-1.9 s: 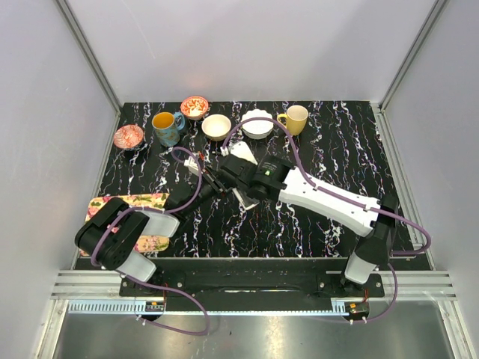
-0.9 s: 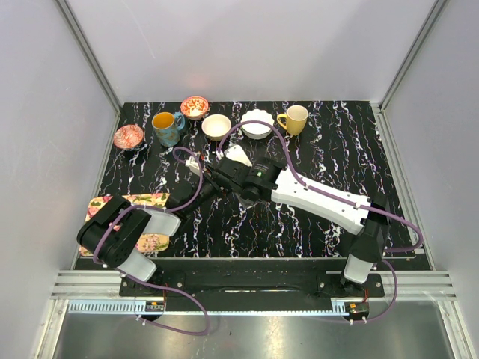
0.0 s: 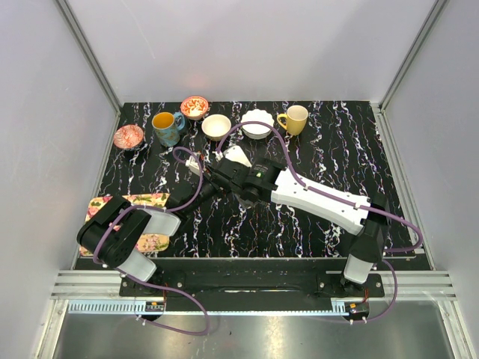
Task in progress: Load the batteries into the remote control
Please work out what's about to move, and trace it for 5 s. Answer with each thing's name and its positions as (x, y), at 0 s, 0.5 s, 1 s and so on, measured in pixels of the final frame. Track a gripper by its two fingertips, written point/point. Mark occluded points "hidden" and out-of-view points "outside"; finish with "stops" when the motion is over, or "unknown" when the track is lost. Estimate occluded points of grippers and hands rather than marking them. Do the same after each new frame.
robot's right gripper: (249, 199)/(261, 192) (247, 201)/(263, 191) (243, 198)/(262, 187) (276, 192)/(281, 191) (271, 204)/(271, 204) (266, 202)/(266, 202) (263, 200)/(263, 200) (263, 195)/(263, 195) (264, 192)/(289, 194) (261, 191)/(272, 199) (258, 189)/(261, 199)

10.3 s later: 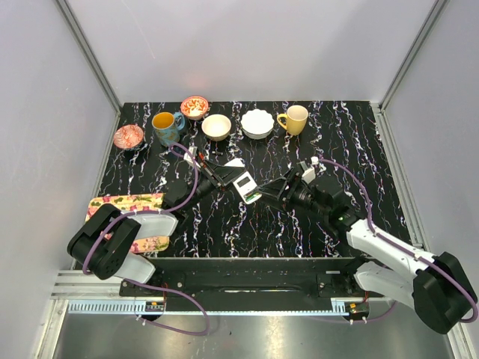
white remote control: (243, 181) (244, 181) (244, 179) (245, 179) (245, 179) (246, 183) (245, 184) (245, 184) (244, 185) (242, 185) (230, 189)
green battery: (251, 194) (252, 194) (252, 192) (253, 193) (253, 193) (253, 196) (252, 197) (251, 198) (251, 199) (250, 199) (238, 203)
green battery: (253, 197) (254, 197) (253, 195) (254, 196) (254, 196) (254, 199) (254, 200) (253, 201) (253, 202) (251, 202) (239, 206)
robot's left gripper: (246, 170)/(245, 168) (247, 170)/(247, 168) (246, 167)/(246, 166) (247, 169)/(247, 167) (247, 169)/(247, 167) (249, 173)/(249, 169) (254, 178)/(254, 175) (255, 179)/(255, 177) (255, 180)/(255, 178) (253, 178)/(253, 177) (237, 179)/(237, 178)
robot's right gripper: (256, 189)/(261, 199) (255, 188)/(259, 198) (255, 188)/(258, 196) (254, 188)/(256, 195) (254, 188)/(255, 192) (253, 193)/(255, 196) (251, 195)/(253, 197) (251, 196)/(254, 199) (254, 194)/(258, 199) (257, 193)/(265, 201) (283, 170)/(298, 176)

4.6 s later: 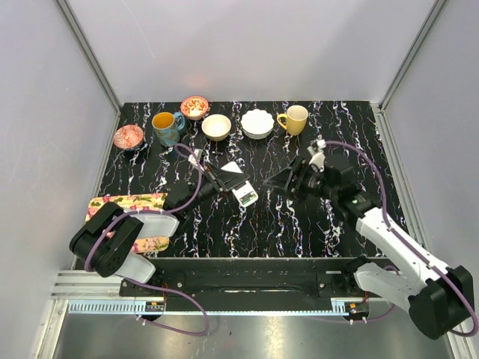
white remote control: (239, 184) (226, 191) (222, 203) (222, 203) (223, 203) (223, 203) (223, 203) (222, 203) (230, 184) (238, 187) (242, 190)
green battery: (247, 197) (234, 206) (229, 217) (229, 217) (230, 217) (230, 217) (230, 217) (230, 216) (238, 195) (245, 197) hidden
green battery: (249, 200) (236, 209) (231, 220) (231, 220) (231, 220) (231, 220) (231, 220) (231, 219) (240, 198) (247, 200) hidden
white battery cover: hidden (282, 188) (282, 188) (282, 188) (282, 188) (282, 188) (282, 188) (284, 191) hidden (265, 206) (263, 205)
robot's left gripper: (248, 176)/(248, 175) (236, 183)/(236, 182) (232, 197)/(232, 196) (234, 199)/(234, 198) (233, 197)/(233, 196) (232, 197)/(233, 196) (232, 197)/(232, 196) (232, 197)/(232, 195) (238, 177)/(238, 175) (247, 181)/(247, 179) (250, 184)/(250, 182)
robot's right gripper: (265, 182)/(274, 191) (285, 182)/(304, 188) (275, 186)/(297, 185) (277, 191)/(296, 189) (277, 192)/(294, 189) (276, 192)/(292, 189) (276, 192)/(290, 189) (277, 192)/(289, 190) (275, 194)/(288, 190) (264, 207)/(276, 200) (257, 209)/(269, 202)

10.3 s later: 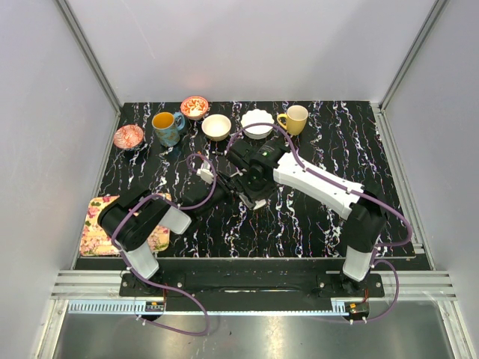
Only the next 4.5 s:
white remote control: (247, 191) (248, 191) (242, 195) (230, 199) (224, 201) stops
green battery: hidden (256, 202) (250, 205) (239, 210) (234, 214) (234, 215) stops
green battery: hidden (257, 205) (252, 208) (241, 213) (236, 217) stops
white battery cover: (258, 203) (268, 222) stops
robot's left gripper: (254, 185)/(254, 183) (256, 187)/(256, 184) (250, 186)/(251, 184) (237, 197)/(238, 196) (230, 193)/(231, 193) (232, 195)/(232, 194) stops
robot's right gripper: (251, 207)/(265, 199) (246, 203)/(262, 194) (274, 189)/(293, 185) (265, 214)/(274, 211) (264, 217)/(279, 212) (267, 223)/(283, 218) stops

